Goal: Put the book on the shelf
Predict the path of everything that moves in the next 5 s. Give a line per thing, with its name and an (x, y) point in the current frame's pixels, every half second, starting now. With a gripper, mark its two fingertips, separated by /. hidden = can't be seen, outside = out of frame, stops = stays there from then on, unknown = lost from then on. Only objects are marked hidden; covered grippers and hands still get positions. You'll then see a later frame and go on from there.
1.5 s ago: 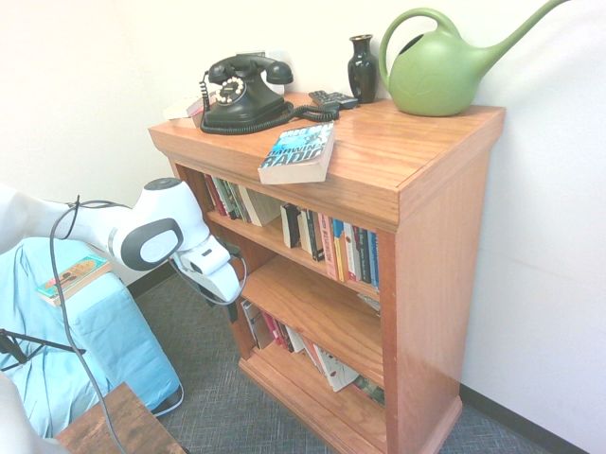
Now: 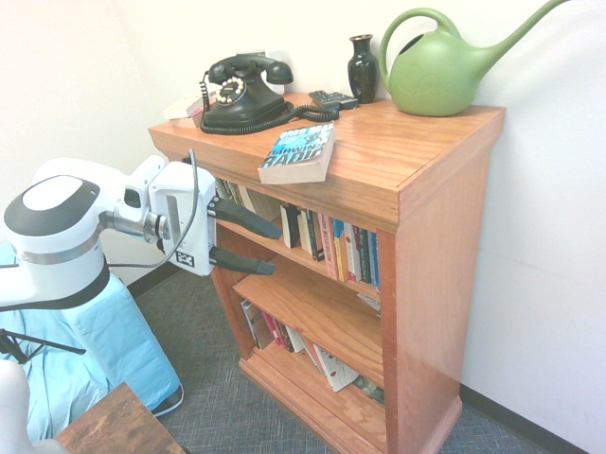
blue Darwin's Radio paperback book: (298, 153) (298, 153) (298, 153) (299, 152) (300, 152) (298, 152) (294, 151) (261, 165) (207, 194) (172, 223) (185, 230)
gripper: (276, 242)/(270, 272) (285, 167)/(285, 212) (302, 152)/(301, 199) (319, 149)/(317, 194) (319, 147)/(317, 189) (317, 161)/(317, 184) (311, 166)/(311, 175) (270, 178)/(269, 186) (205, 236)/(205, 240) (166, 269)/(164, 270) (181, 274)/(178, 274)

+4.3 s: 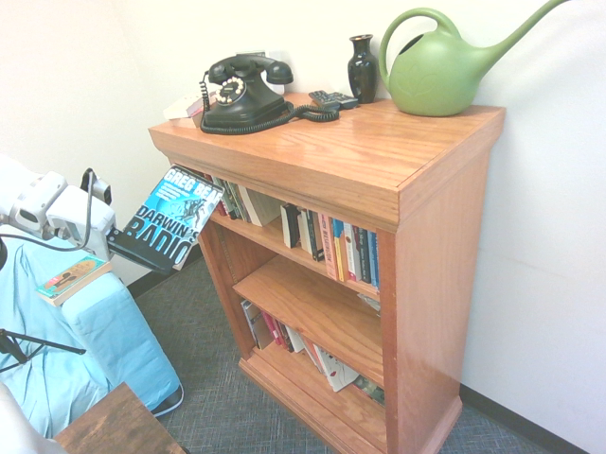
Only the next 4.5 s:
blue Darwin's Radio paperback book: (172, 218) (171, 231) (206, 230) (223, 220) (238, 213) (244, 214) (248, 212) (253, 208) (257, 206) (261, 206)
gripper: (172, 264)/(171, 266) (170, 274)/(168, 274) (205, 271)/(202, 270) (240, 259)/(235, 259) (241, 244)/(236, 244) (250, 242)/(246, 241) (250, 238)/(246, 237) (250, 230)/(246, 228) (252, 232)/(248, 231) (253, 234)/(249, 233)

